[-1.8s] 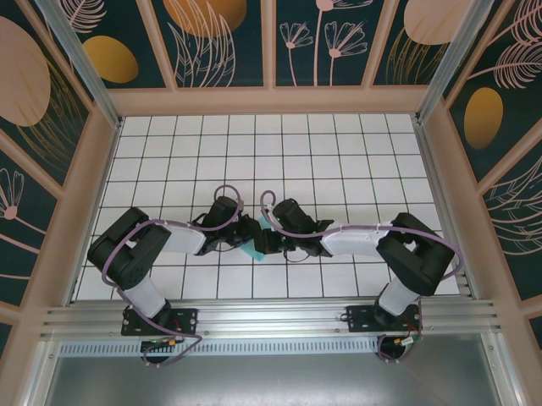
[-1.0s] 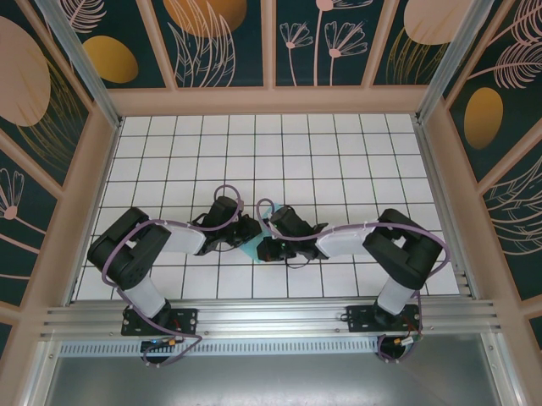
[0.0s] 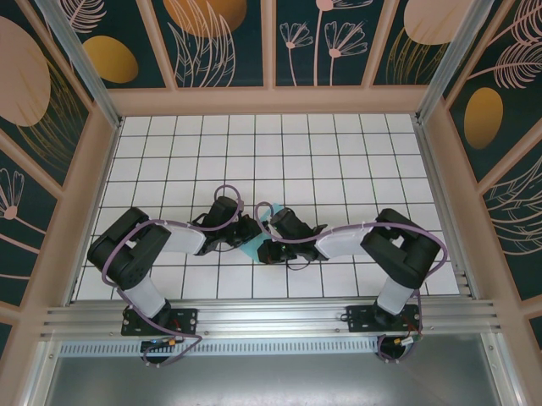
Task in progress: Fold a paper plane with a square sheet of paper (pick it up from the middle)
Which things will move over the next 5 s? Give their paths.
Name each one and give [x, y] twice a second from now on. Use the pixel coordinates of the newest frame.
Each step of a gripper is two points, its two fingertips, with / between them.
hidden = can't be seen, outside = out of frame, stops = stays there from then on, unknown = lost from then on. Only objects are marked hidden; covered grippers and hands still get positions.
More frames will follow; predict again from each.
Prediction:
robot's left gripper: [259, 232]/[261, 230] [259, 232]/[261, 230] [259, 231]/[261, 230] [259, 231]/[261, 230] [259, 231]/[261, 230] [260, 231]/[262, 230] [260, 220]/[263, 217] [245, 214]/[249, 211] [237, 216]/[240, 214] [244, 220]/[247, 218] [257, 229]/[259, 228]
robot's right gripper: [259, 257]/[261, 257] [255, 254]/[256, 253] [255, 250]/[257, 249] [247, 254]/[249, 254] [256, 260]/[258, 260] [262, 263]/[264, 263] [265, 256]/[267, 256] [251, 262]/[254, 261] [259, 254]/[261, 254] [265, 250]/[268, 249] [268, 248]/[271, 248]

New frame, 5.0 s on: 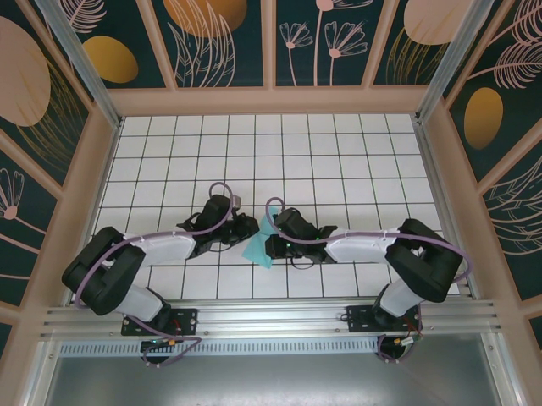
robot's left gripper: [256, 229]/[259, 228] [262, 236]/[265, 235] [263, 237]/[266, 236] [263, 234]/[266, 233] [264, 237]/[266, 236] [266, 235]/[269, 233] stops
robot's right gripper: [268, 248]/[271, 247] [271, 251]/[274, 250] [271, 250]/[274, 250] [272, 251]/[275, 251] [273, 251]/[276, 251] [264, 253]/[267, 252] [263, 257]/[266, 257] [265, 258]/[268, 258] [264, 258]/[268, 257] [266, 261]/[268, 261] [268, 263]/[271, 263]

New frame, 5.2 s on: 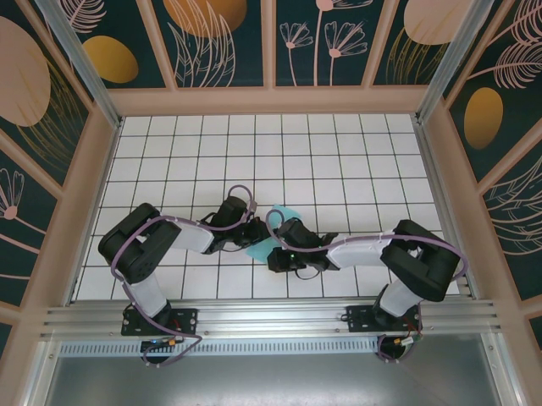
light blue folded paper: [274, 234] [274, 234] [274, 234] [274, 234] [274, 234] [273, 234] [272, 230] [269, 227] stops
robot's left gripper: [269, 234]/[271, 234] [270, 234]/[271, 233] [270, 234]/[271, 233] [264, 220]/[270, 217] [269, 236]/[271, 235] [269, 236]/[271, 235] [249, 224]/[251, 223] [249, 214]/[251, 213] [259, 224]/[260, 224] [259, 221]/[261, 220] [265, 226]/[266, 225]
robot's right gripper: [270, 265]/[273, 265] [271, 263]/[274, 263] [269, 260]/[271, 260] [269, 261]/[271, 261] [270, 261]/[271, 261] [270, 260]/[271, 260] [273, 259]/[274, 259] [273, 249]/[274, 249] [267, 243]/[268, 243] [271, 240]/[272, 240] [272, 242]/[273, 242]

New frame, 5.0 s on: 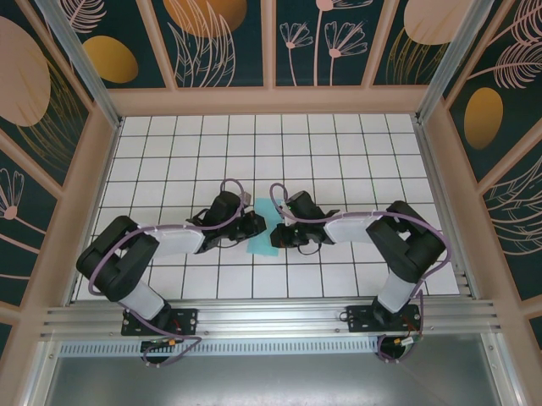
robot's right gripper: [272, 242]/[273, 242] [272, 242]/[274, 242] [269, 239]/[271, 239] [264, 239]/[266, 239] [266, 242]/[268, 242] [270, 250]/[273, 250] [275, 256]/[278, 256] [270, 252]/[273, 252] [269, 258]/[272, 257] [275, 259]/[277, 259] [268, 252]/[270, 252]

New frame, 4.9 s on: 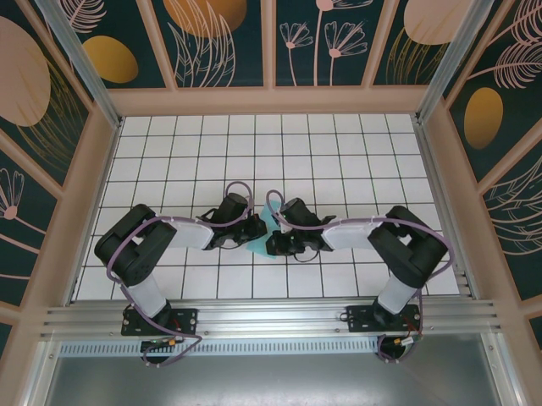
robot's left gripper: [265, 230]/[265, 230] [260, 227]/[262, 226] [265, 225]/[265, 225] [267, 232]/[267, 232] [267, 229]/[267, 228] [255, 221]/[256, 220] [257, 213]/[259, 213] [266, 226]/[267, 225] [268, 227]/[269, 226] stops

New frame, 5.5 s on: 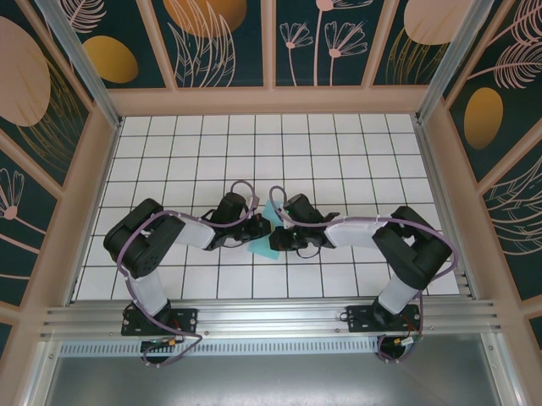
robot's left gripper: [271, 229]/[272, 229] [271, 228]/[271, 228] [271, 228]/[271, 228] [271, 228]/[271, 228] [269, 227]/[270, 227] [268, 219]/[270, 219] [264, 215]/[264, 215] [265, 227]/[265, 227] stops
robot's right gripper: [271, 245]/[272, 245] [269, 248]/[270, 248] [272, 256]/[274, 256] [278, 264]/[279, 264] [294, 238]/[298, 239] [291, 226]/[298, 229] [282, 228]/[290, 232] [276, 230]/[286, 235] [274, 229]/[284, 234] [271, 226]/[278, 230] [273, 231]/[275, 231]

